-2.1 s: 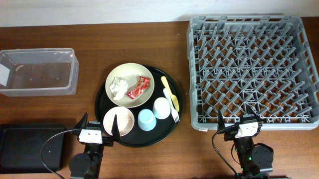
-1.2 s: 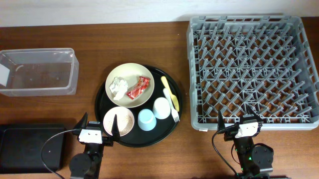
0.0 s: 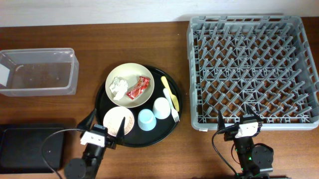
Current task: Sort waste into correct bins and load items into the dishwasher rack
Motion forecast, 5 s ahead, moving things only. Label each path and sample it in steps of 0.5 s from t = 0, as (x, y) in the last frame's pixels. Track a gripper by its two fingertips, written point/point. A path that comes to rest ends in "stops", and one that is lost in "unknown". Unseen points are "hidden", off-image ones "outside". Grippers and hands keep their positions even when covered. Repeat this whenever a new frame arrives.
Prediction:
robot's left gripper: (96, 110)/(123, 118) (67, 89)/(107, 103) (97, 41)/(125, 49) (102, 75)/(126, 75) (106, 82)/(125, 81) (112, 83)/(131, 82) (113, 85)/(130, 84) (116, 87)/(128, 87) (122, 86)/(122, 86) (98, 43)/(98, 43) (27, 59)/(27, 59)

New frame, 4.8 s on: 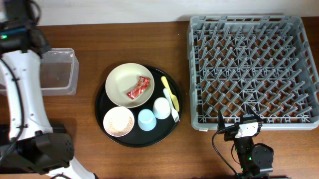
crumpled white tissue: hidden (33, 76) (40, 82) (40, 82) (40, 82) (40, 82) (40, 82) (40, 82) hidden hidden (40, 82)
red wrapper: (139, 88) (139, 88) (139, 88) (139, 88) (139, 88) (138, 89) hidden hidden (54, 74) (58, 76) (60, 74)
robot's left gripper: (29, 52)/(29, 52) (32, 69)/(32, 69) (25, 59)/(41, 50) (121, 75)/(138, 78) (130, 89)/(143, 93) (133, 90)/(139, 92) (134, 88)/(134, 88) (60, 62)/(60, 62) (50, 73)/(50, 73) (54, 75)/(55, 75) (31, 75)/(51, 63)

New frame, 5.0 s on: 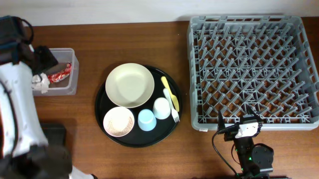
robot's left gripper: (31, 75)/(51, 63) (47, 113)/(47, 113) (40, 139)/(40, 139) (43, 134)/(43, 134) (45, 127)/(45, 127) (33, 120)/(33, 120) (114, 105)/(114, 105) (128, 111)/(131, 111) (128, 116)/(133, 115) (130, 115)/(134, 114) (131, 115)/(131, 115)

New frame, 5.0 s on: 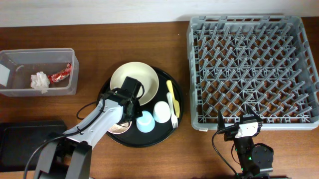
small pink bowl: (117, 119) (115, 115) (105, 106) (81, 108) (51, 120) (21, 132) (20, 136) (27, 130) (32, 124) (32, 126) (24, 125)
white rice: (118, 120) (116, 117) (105, 107) (81, 109) (52, 121) (22, 133) (20, 138) (26, 133) (31, 130) (38, 148) (39, 149)
robot's left gripper: (131, 115)/(131, 115) (128, 116)/(128, 116) (128, 101)/(128, 101) (69, 99)/(69, 99) (29, 118)/(29, 118) (29, 118)/(29, 118) (21, 118)/(21, 118) (29, 114)/(29, 114) (36, 114)/(36, 114) (33, 121)/(33, 121) (26, 122)/(26, 122)

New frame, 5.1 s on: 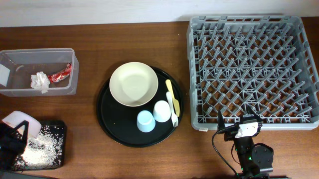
small pink bowl: (22, 125) (19, 120) (24, 124) (23, 124) (22, 124) (21, 123) (28, 111) (50, 100) (79, 93) (108, 86) (130, 81)
robot's left gripper: (26, 122)/(26, 122) (21, 119)/(21, 119) (27, 122)/(27, 122) (24, 121)/(24, 121) (22, 123)/(22, 123) (22, 122)/(22, 122) (31, 114)/(31, 114) (44, 85)/(44, 85) (92, 84)/(92, 84) (122, 88)/(122, 88) (143, 78)/(145, 78)

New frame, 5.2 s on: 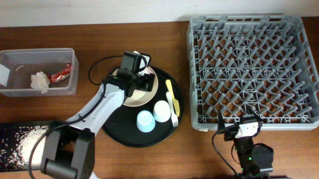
small pink bowl: (139, 79) (139, 79) (139, 79) (139, 79) (139, 79) (139, 79) (139, 79) (173, 67) (231, 47) (289, 26) hidden
robot's left gripper: (136, 74)/(152, 78) (45, 84)/(77, 74) (42, 88)/(74, 77) stops
robot's right gripper: (220, 111)/(247, 106) (220, 111)/(247, 106) (220, 111)/(247, 106) (219, 109)/(245, 103) (215, 76)/(241, 69) (160, 65)/(172, 64) (145, 77)/(155, 75) (145, 82)/(152, 82) (146, 78)/(147, 78) (301, 23)/(301, 23) outside

